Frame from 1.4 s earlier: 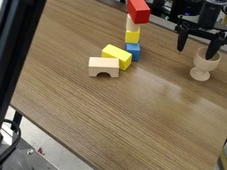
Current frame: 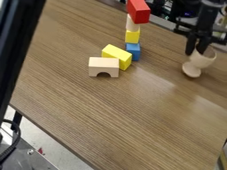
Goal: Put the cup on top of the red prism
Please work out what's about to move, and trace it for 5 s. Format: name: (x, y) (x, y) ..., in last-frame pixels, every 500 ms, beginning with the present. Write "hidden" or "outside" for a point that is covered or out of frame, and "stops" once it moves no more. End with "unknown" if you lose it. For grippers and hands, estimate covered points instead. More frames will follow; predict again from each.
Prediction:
wooden egg cup: (200, 61) (191, 32) (182, 4) hidden hidden hidden hidden (140, 0) stops

